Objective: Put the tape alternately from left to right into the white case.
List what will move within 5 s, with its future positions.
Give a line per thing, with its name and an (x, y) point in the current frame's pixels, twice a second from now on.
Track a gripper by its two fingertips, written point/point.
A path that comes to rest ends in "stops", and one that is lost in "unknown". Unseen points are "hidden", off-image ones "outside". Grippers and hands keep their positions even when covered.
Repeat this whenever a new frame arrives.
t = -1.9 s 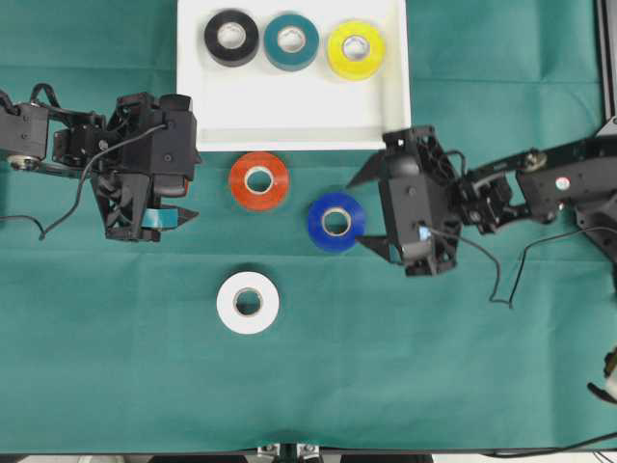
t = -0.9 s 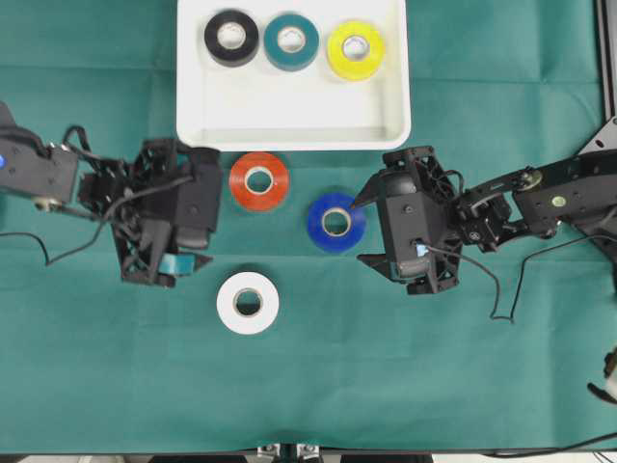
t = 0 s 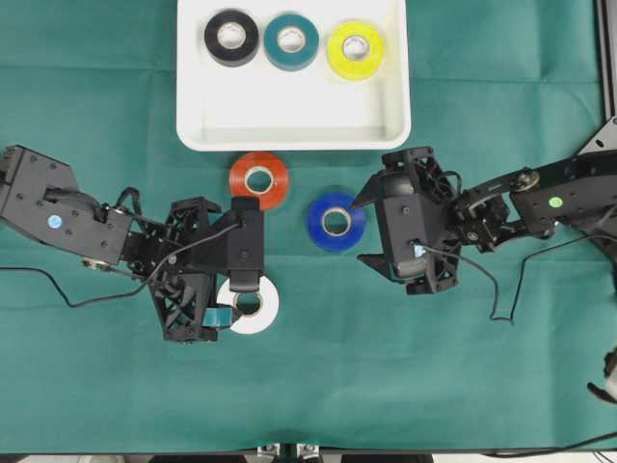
white tape roll: (248, 303) (248, 303) (249, 300) (242, 299) (228, 301) (229, 260) (232, 187) (228, 115) (226, 91) (228, 94) (231, 98)
robot's left gripper: (242, 265)/(240, 311) (247, 260)/(248, 304) (254, 267)/(255, 294) (249, 275)/(249, 280) (232, 276)/(232, 281) (235, 250)/(235, 255) (224, 153)/(226, 158) (228, 89)/(230, 94) (226, 71)/(228, 76) (223, 68)/(230, 86) (209, 50)/(231, 108)

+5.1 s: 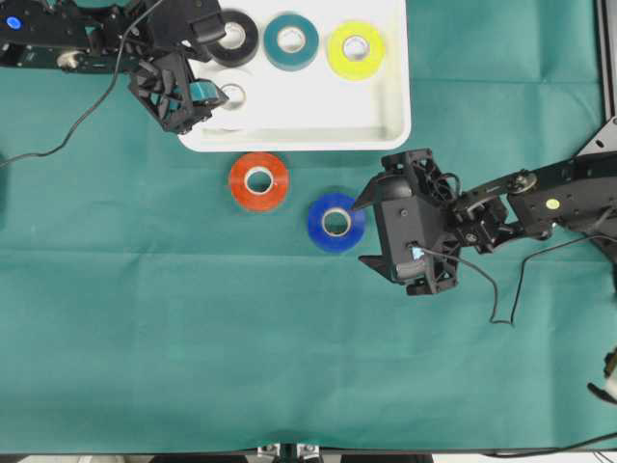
blue tape roll: (336, 222) (336, 222) (336, 222) (336, 222) (336, 222) (336, 222) (336, 222) (332, 221) (329, 213) (330, 201) (334, 154)
robot's left gripper: (209, 50)/(231, 107) (208, 57)/(228, 117) (205, 96)/(216, 161) (213, 149)/(212, 217) stops
robot's right gripper: (363, 265)/(356, 205) (360, 270)/(353, 210) (358, 272)/(351, 213) (358, 272)/(350, 213) (357, 273)/(349, 214) (346, 278)/(338, 221) (340, 271)/(334, 216) (333, 253)/(331, 234) (330, 253)/(328, 234) (335, 236)/(334, 217) (332, 183)/(334, 164)

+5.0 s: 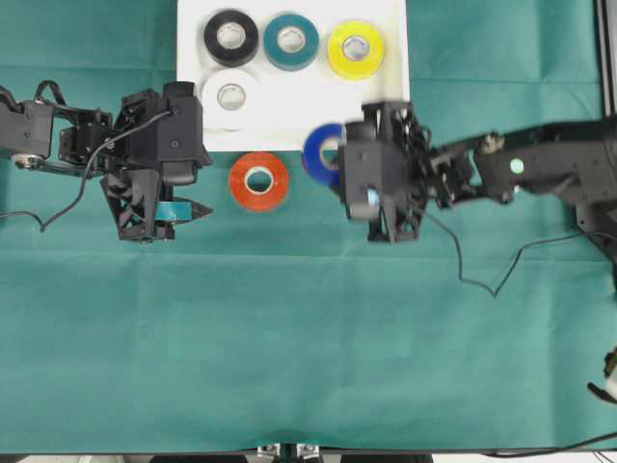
blue tape roll: (334, 154) (342, 92) (349, 95) (351, 97) (350, 102) stops
robot's left gripper: (211, 153)/(210, 220) (211, 153)/(210, 220) (211, 153)/(210, 220) (211, 153)/(210, 220) (211, 153)/(210, 220) (211, 153)/(210, 220) (211, 153)/(210, 220) (223, 160)/(222, 226) (252, 170)/(249, 234) (267, 178)/(262, 240) (265, 179)/(261, 239)
robot's right gripper: (333, 184)/(334, 164) (335, 125)/(339, 106) (341, 127)/(345, 108) (342, 136)/(351, 95) (344, 141)/(358, 85) (342, 184)/(347, 125) (344, 227)/(342, 168) stops

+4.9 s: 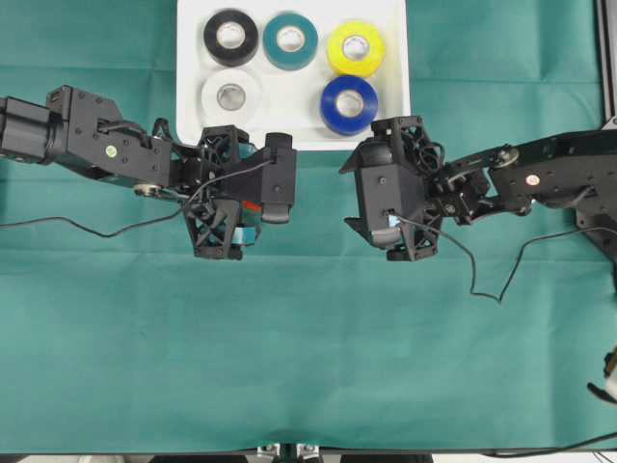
red tape roll: (258, 181) (261, 183) (257, 179) (256, 163) (267, 107) (281, 85) (286, 88) (290, 93) stops
robot's left gripper: (265, 180)/(261, 240) (266, 203)/(265, 213) (264, 204)/(263, 209) (261, 200)/(261, 204) (274, 129)/(273, 133) (287, 103)/(287, 107) (292, 101)/(291, 107) (289, 78)/(284, 142) (282, 93)/(274, 159) (266, 145)/(254, 211) (253, 158)/(242, 224)

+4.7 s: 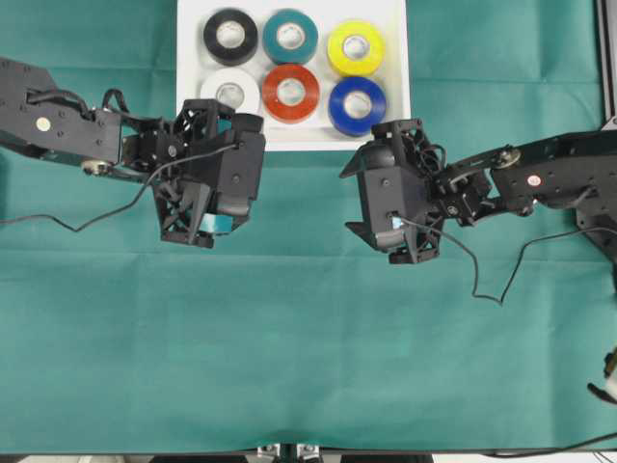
robot's left gripper: (258, 159)/(246, 224) (246, 157)/(235, 223) (220, 155)/(210, 221) (201, 152)/(191, 219) (179, 146)/(170, 215) (162, 141)/(153, 211) (151, 139)/(142, 210) (136, 131)/(128, 203) (104, 125)/(98, 199) (90, 120)/(85, 193) (84, 120)/(80, 193)
robot's right gripper: (348, 230)/(345, 172) (353, 230)/(350, 171) (369, 225)/(366, 165) (379, 218)/(377, 156) (399, 213)/(397, 150) (429, 207)/(428, 143) (471, 196)/(470, 130) (491, 193)/(491, 129) (495, 193)/(495, 130) (502, 190)/(503, 127) (504, 189)/(506, 126)

